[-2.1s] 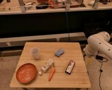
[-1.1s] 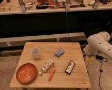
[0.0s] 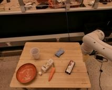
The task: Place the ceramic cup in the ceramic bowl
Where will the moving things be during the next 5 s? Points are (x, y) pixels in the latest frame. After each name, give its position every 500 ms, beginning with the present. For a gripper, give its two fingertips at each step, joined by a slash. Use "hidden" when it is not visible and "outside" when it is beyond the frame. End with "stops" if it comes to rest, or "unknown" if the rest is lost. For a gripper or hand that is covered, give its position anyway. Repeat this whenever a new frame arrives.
robot's right gripper: (83, 61)/(79, 49) (79, 59)/(76, 46) (77, 58)/(73, 45) (74, 56)/(70, 44) (71, 54)/(67, 42) (69, 53)/(64, 42) (65, 53)/(60, 42) (62, 53)/(57, 42) (59, 53)/(53, 43) (56, 54)/(49, 44) (52, 54)/(46, 44)

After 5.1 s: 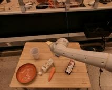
robot's right gripper: (52, 54)/(46, 44) (51, 54)/(45, 44) (50, 54)/(44, 44) (49, 54)/(43, 44) (48, 54)/(42, 44) (48, 54)/(41, 44) (47, 53)/(40, 44) (47, 53)/(40, 45) (45, 53)/(37, 45) (44, 54)/(35, 46) (43, 54)/(35, 47)

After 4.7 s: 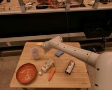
robot's right gripper: (44, 54)/(35, 46) (43, 54)/(35, 47) (43, 54)/(34, 47) (42, 54)/(33, 47) (42, 54)/(32, 47) (41, 54)/(32, 48) (41, 55)/(31, 49) (41, 56)/(31, 50) (41, 56)/(31, 51) stops

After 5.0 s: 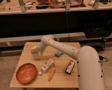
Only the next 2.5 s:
translucent plastic cup: (35, 53) (35, 53) (33, 53) (31, 54) (30, 55) (27, 57)
robot's right gripper: (40, 57)/(31, 52) (39, 56)/(31, 53) (36, 55)/(34, 54) (35, 55)/(34, 55) (34, 57)/(33, 56) (31, 59)/(30, 59)

